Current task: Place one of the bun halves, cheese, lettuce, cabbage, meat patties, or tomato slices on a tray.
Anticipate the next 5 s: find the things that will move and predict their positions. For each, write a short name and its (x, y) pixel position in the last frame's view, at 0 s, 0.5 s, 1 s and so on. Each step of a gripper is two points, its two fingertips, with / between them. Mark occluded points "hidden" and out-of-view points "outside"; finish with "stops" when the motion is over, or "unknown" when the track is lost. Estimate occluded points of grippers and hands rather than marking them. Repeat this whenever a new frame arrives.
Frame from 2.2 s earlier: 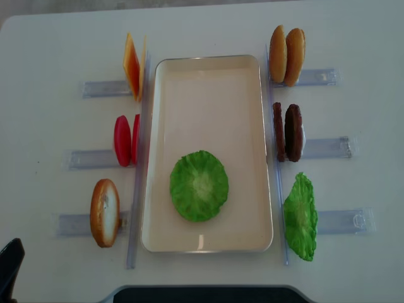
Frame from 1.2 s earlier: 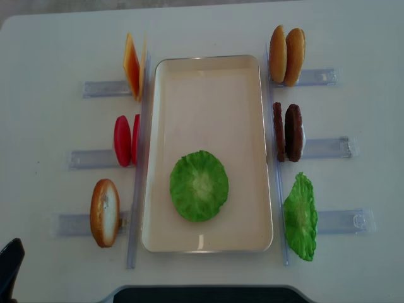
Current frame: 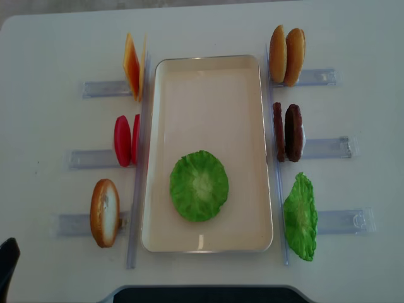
black robot gripper: (0, 237)/(13, 239) (0, 220)/(3, 220) outside (1, 134)/(24, 127) (7, 137)/(38, 129) (32, 141)/(66, 133) (79, 139)/(111, 131) (117, 126)/(146, 121) (129, 125)/(157, 121) (120, 133)/(149, 130) (115, 136)/(144, 134)

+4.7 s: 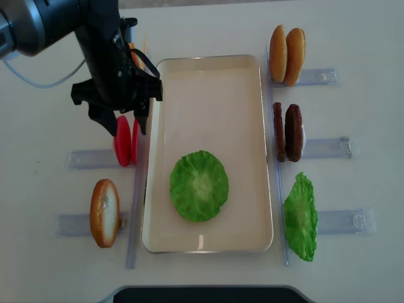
black robot gripper: (115, 136)/(144, 134) (114, 136)/(144, 134) (122, 140)/(150, 137) (122, 140)/(150, 138) (122, 141)/(149, 140) (121, 141)/(148, 141) (123, 141)/(148, 141) (124, 141)/(148, 141) (125, 137)/(149, 137) (129, 133)/(148, 133) (133, 131)/(144, 131)

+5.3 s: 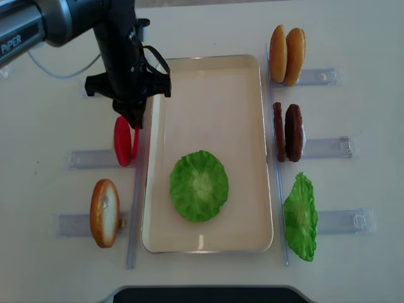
red tomato slice: (136, 135) (126, 108) (115, 152) (116, 178) (142, 183) (175, 176) (190, 180) (202, 172) stops
black robot gripper: (135, 129)/(141, 129) (121, 102)/(128, 102) (109, 148)/(116, 147) (109, 177)/(116, 175) (132, 185)/(140, 179) (162, 177)/(168, 171) (175, 181)/(180, 174) (186, 172)/(191, 166) stops

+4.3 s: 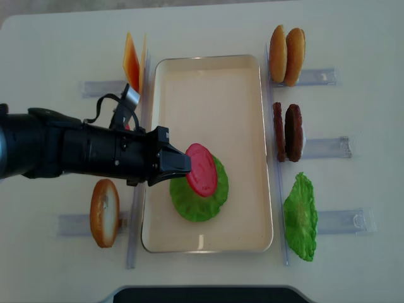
black robot gripper: (186, 171)/(191, 164) (185, 171)/(191, 164) (185, 171)/(190, 164) (184, 172)/(190, 165) (184, 173)/(190, 166) (184, 173)/(189, 166) (183, 174)/(190, 165) (180, 176)/(192, 162) (179, 177)/(193, 160) (179, 177)/(193, 160) (179, 173)/(191, 157)

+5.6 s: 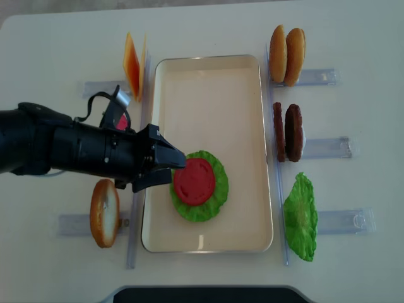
black robot gripper: (172, 176)/(186, 161) (148, 130)/(165, 115) (82, 119)/(107, 113) (18, 108)/(51, 111) (8, 112)/(33, 112) (0, 116)/(19, 114) outside outside outside (0, 240)/(11, 242) (0, 238)/(10, 240)

